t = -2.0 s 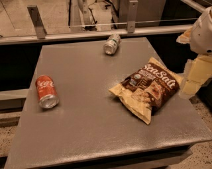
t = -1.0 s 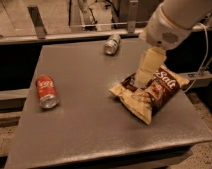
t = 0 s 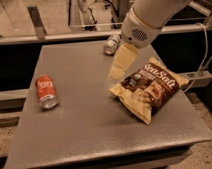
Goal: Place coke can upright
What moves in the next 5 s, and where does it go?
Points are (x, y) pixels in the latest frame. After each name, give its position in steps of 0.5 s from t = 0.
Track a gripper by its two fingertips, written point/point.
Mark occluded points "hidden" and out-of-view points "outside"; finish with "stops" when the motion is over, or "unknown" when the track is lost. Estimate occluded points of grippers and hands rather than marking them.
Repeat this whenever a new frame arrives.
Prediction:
red Coca-Cola can: (47, 92) (47, 92) (47, 92) (47, 92) (47, 92) (47, 92) (47, 92) (47, 92) (47, 92) (48, 90) (51, 85)
robot gripper: (112, 82)/(123, 36) (92, 82)/(108, 38) (60, 84)/(86, 44) (41, 85)/(78, 53) (32, 87)/(78, 61) (25, 91)/(74, 66) (19, 95)/(69, 69) (20, 98)/(66, 72) (25, 100)/(66, 75) (36, 95)/(60, 80) (37, 88)/(59, 75)

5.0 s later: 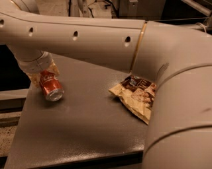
red Coca-Cola can: (51, 85) (50, 74) (48, 64) (48, 63) (44, 60) (37, 56) (30, 51) (28, 51) (30, 52) (32, 53) (33, 52)
robot gripper: (37, 88)/(59, 75) (35, 77)/(57, 64) (33, 65)/(55, 52) (32, 65)/(53, 52) (28, 61)/(50, 49) (21, 56)/(43, 44) (14, 50)/(36, 40) (11, 48)/(33, 38) (13, 48)/(36, 38) (16, 48)/(37, 38) (18, 47)/(38, 37)

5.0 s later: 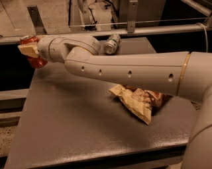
red Coca-Cola can: (33, 52) (34, 53) (34, 56) (34, 59) (35, 61) stops
robot gripper: (18, 47)/(38, 37) (19, 49)/(39, 38) (20, 52)/(38, 41) (20, 56)/(38, 44) (21, 59)/(39, 47) (15, 70)/(50, 45) (19, 74)/(59, 45) (37, 67)/(76, 43) (58, 54)/(97, 38) (68, 37)/(109, 25) (67, 36)/(109, 25)

